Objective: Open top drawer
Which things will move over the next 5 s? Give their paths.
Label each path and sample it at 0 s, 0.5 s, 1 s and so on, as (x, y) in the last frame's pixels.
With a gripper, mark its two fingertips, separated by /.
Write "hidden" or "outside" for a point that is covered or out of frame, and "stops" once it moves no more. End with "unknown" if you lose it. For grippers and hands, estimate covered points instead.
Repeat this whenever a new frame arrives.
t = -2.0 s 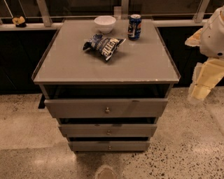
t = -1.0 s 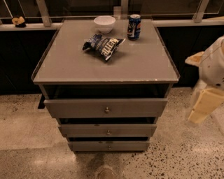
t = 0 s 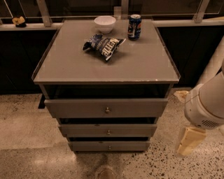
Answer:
robot gripper with yellow fingers: (175, 93)/(180, 155) (172, 98)/(175, 155) (169, 103)/(169, 155) (166, 105)/(165, 153) (160, 101)/(164, 148) (155, 96)/(162, 142) (153, 95)/(161, 140) (150, 100)/(159, 146) (142, 108)/(153, 155) (137, 104)/(144, 149) (135, 97)/(138, 138)

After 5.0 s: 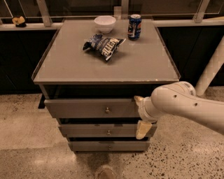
gray wooden drawer: (106, 101) (106, 101) (106, 101) (106, 102) (106, 102) (106, 102) (106, 103) (106, 104) (105, 105) stops
robot gripper with yellow fingers: (135, 97)/(138, 138) (136, 95)/(136, 135) (139, 94)/(136, 135) (139, 95)/(135, 134) (139, 95)/(134, 126) (139, 96)/(134, 118) (139, 98)/(135, 117) (138, 100)/(135, 117) (138, 102)/(136, 116) (137, 104)/(136, 116) (138, 105)/(136, 117)

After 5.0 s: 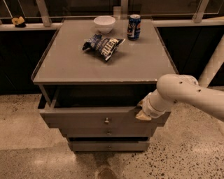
gray wooden drawer: (105, 107) (106, 108) (106, 108) (106, 109) (105, 110) (106, 110) (106, 111) (106, 112) stops
robot gripper with yellow fingers: (138, 105)/(136, 117) (138, 107)/(137, 120) (139, 108)/(137, 121) (139, 108)/(137, 121) (139, 110)/(137, 124) (140, 110)/(137, 125) (140, 112)/(138, 126) (140, 114)/(139, 128) (141, 114)/(139, 129) (141, 115)/(139, 130) (140, 116)/(139, 131)

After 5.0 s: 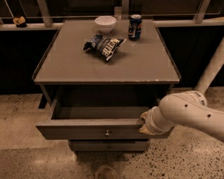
gray wooden drawer: (106, 113) (106, 114) (105, 115) (105, 116) (105, 118) (105, 119) (105, 119) (105, 120) stops
robot gripper with yellow fingers: (140, 116)/(139, 131) (141, 118)/(140, 133) (141, 121)/(140, 136) (142, 123)/(141, 138) (142, 127)/(142, 142) (143, 127)/(142, 143) (143, 128)/(142, 144) (143, 129)/(142, 145) (144, 131)/(143, 147) (144, 132)/(143, 149) (145, 132)/(143, 149)

